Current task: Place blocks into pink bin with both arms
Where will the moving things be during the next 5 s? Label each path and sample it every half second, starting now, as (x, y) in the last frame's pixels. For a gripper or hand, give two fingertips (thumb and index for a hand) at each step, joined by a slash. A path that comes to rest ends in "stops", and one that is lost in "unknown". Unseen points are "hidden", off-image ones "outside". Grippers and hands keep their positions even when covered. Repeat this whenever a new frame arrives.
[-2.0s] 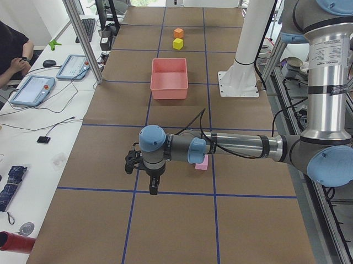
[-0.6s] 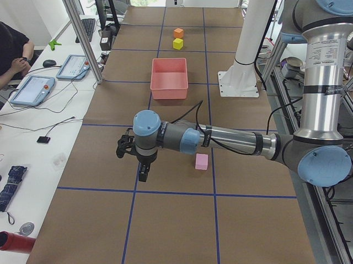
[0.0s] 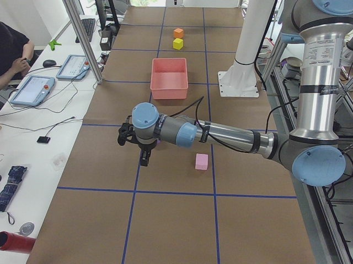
pink block: (202, 162) (202, 162) (202, 162) (202, 162) (202, 162) (202, 162) (202, 162) (202, 162) (197, 150) (185, 124) (174, 97)
robot's left gripper: (146, 162)/(151, 144) (160, 165)/(163, 148) (174, 167)/(175, 151) (187, 169)/(188, 153) (193, 167)/(194, 151) (196, 164)/(199, 150) (199, 166)/(202, 151) (201, 168)/(203, 154) (200, 162)/(202, 152) (191, 142)/(192, 132) (174, 107)/(174, 98)
robot's right gripper: (176, 5)/(176, 1) (176, 5)/(176, 1) (176, 5)/(176, 1) (176, 5)/(176, 1) (176, 5)/(176, 1) (176, 5)/(176, 1) (176, 5)/(176, 1) (176, 5)/(176, 1) (175, 5)/(175, 1) (171, 3)/outside (168, 10)/(168, 7)

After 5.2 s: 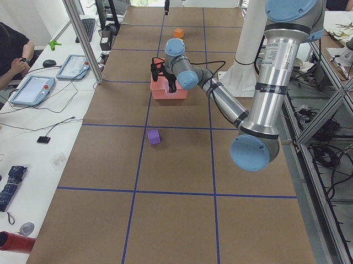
pink block: (170, 87) (170, 78) (171, 68) (171, 66) (171, 66) (172, 66) (173, 67) (174, 68) (174, 68) (175, 67) (177, 71)
robot's left gripper: (172, 94)/(170, 85) (172, 74)/(169, 66) (172, 69)/(170, 62) (172, 68)/(170, 60) (172, 68)/(170, 61) (173, 69)/(170, 62) (174, 70)/(171, 63) (174, 71)/(172, 64) (176, 71)/(174, 64) (177, 70)/(175, 63) (177, 69)/(174, 58)
robot's right gripper: (167, 15)/(168, 11) (168, 28)/(171, 25) (171, 37)/(174, 33) (174, 41)/(177, 37) (177, 44)/(180, 39) (177, 45)/(180, 40) (179, 47)/(182, 41) (182, 47)/(184, 42) (184, 45)/(185, 42) (180, 41)/(182, 38) (174, 34)/(176, 32)

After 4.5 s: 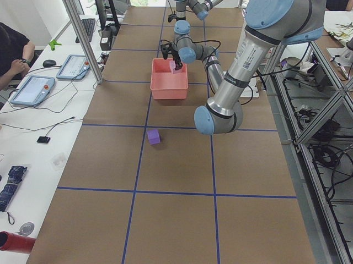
pink block: (175, 67) (177, 71) (179, 75) stops
yellow block: hidden hidden hidden hidden (167, 51) (168, 62) (169, 73) (167, 81) (167, 85) stops
robot's left gripper: (177, 70)/(175, 63) (177, 69)/(174, 58) (170, 69)/(167, 58) (154, 82)/(153, 71) (142, 108)/(144, 98) (142, 128)/(144, 117) (144, 133)/(144, 122) (150, 133)/(149, 122) (152, 137)/(151, 126) (152, 141)/(151, 130) (152, 142)/(152, 132)
robot's right gripper: (180, 41)/(182, 38) (174, 34)/(176, 32) (168, 33)/(171, 32) (167, 42)/(169, 40) (167, 54)/(168, 52) (167, 67)/(169, 64) (169, 76)/(170, 73) (168, 78)/(170, 74) (168, 77)/(170, 73) (167, 76)/(169, 72) (166, 74)/(168, 71)

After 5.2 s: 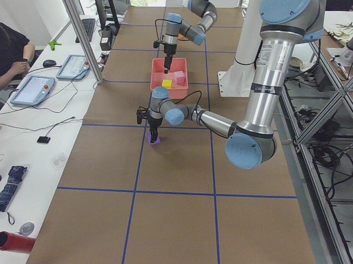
purple block: (154, 136) (153, 134) (152, 125) (153, 102) (154, 80) (162, 64) (164, 63) (166, 62) (167, 63) (166, 66) (165, 69)
human hand on the left: (24, 63)/(27, 67) (22, 61)/(26, 66) (22, 60)/(26, 66) (23, 61)/(26, 66) (23, 62)/(27, 66) (20, 56)/(23, 62) (21, 63)/(21, 70) (21, 71)/(19, 78) (22, 77)/(17, 85) stops
human hand (with wristwatch) on the right: (21, 70)/(23, 76) (21, 70)/(23, 76) (21, 70)/(23, 76) (21, 70)/(23, 76) (22, 70)/(23, 76) (24, 71)/(24, 76) (19, 75)/(19, 80) (15, 78)/(14, 83) (11, 80)/(10, 86) (10, 81)/(8, 87) (8, 82)/(6, 88)
robot's left gripper: (152, 142)/(152, 132) (152, 140)/(151, 133) (151, 132)/(150, 125) (151, 110)/(149, 104) (154, 85)/(151, 78) (164, 67)/(160, 61) (168, 67)/(165, 61) (169, 66)/(166, 60) (169, 66)/(166, 60) (170, 66)/(167, 61) (172, 67)/(167, 58)
robot's right gripper: (165, 74)/(168, 70) (164, 72)/(166, 69) (157, 59)/(160, 57) (147, 30)/(152, 29) (149, 21)/(152, 17) (158, 18)/(158, 13) (165, 19)/(163, 14) (171, 21)/(166, 17) (175, 27)/(169, 23) (178, 30)/(172, 26) (179, 31)/(173, 28)

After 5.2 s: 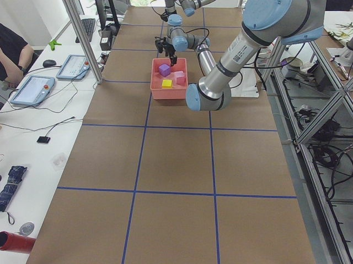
robot's left gripper: (172, 66)/(167, 57) (171, 65)/(167, 56) (170, 65)/(166, 56) (170, 65)/(165, 56) (167, 62)/(163, 52) (165, 61)/(161, 51) (166, 64)/(161, 54) stops
robot's right gripper: (179, 31)/(174, 28) (181, 32)/(176, 29) (182, 33)/(177, 30) (182, 34)/(178, 32) (180, 30)/(178, 29) (176, 24)/(176, 24) (177, 26)/(175, 24) (180, 27)/(174, 24) (183, 31)/(176, 28) (184, 33)/(177, 30) (183, 35)/(178, 32)

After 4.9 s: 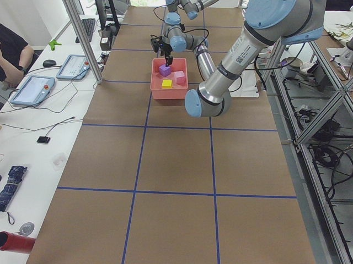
orange block: hidden hidden hidden (162, 36) (165, 52) (165, 62) (165, 71) (165, 78) stops
robot's left gripper: (167, 67)/(162, 57) (165, 68)/(163, 58) (152, 90)/(155, 81) (137, 124)/(144, 114) (134, 152)/(140, 137) (134, 166)/(139, 149) (132, 183)/(138, 165) (134, 193)/(140, 174) (135, 184)/(142, 166) (147, 190)/(154, 172) (152, 195)/(159, 176)
robot's right gripper: (184, 35)/(178, 32) (179, 31)/(176, 29) (169, 28)/(167, 26) (165, 37)/(164, 34) (169, 54)/(168, 50) (170, 56)/(170, 51) (166, 44)/(166, 38) (166, 27)/(164, 20) (170, 11)/(168, 6) (172, 6)/(171, 1) (175, 7)/(174, 2)

